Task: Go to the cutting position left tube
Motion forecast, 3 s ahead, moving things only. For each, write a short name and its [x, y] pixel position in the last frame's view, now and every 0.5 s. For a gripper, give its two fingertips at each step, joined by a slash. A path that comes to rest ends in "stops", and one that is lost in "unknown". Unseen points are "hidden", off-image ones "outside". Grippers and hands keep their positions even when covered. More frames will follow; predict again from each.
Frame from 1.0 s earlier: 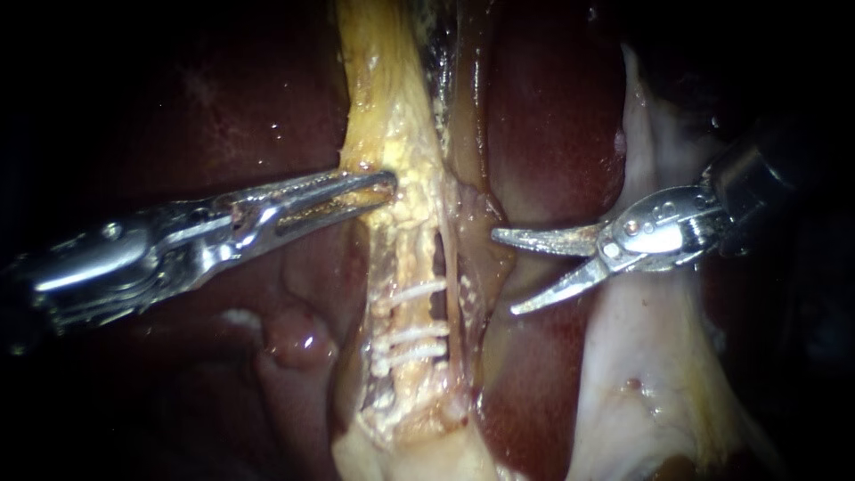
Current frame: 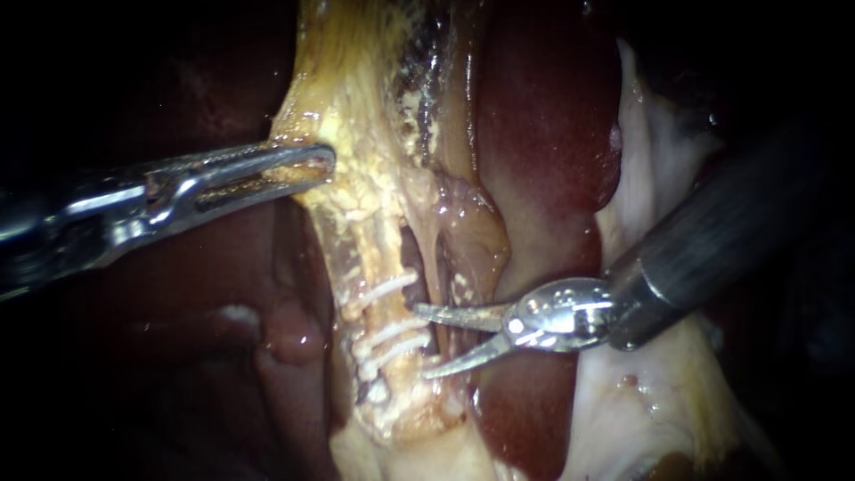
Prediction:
right gripper: [413, 309]/[423, 374] [404, 294]/[408, 356] [401, 299]/[392, 354] [392, 308]/[381, 360] [366, 313]/[356, 363] [329, 327]/[346, 378] [307, 334]/[330, 381]

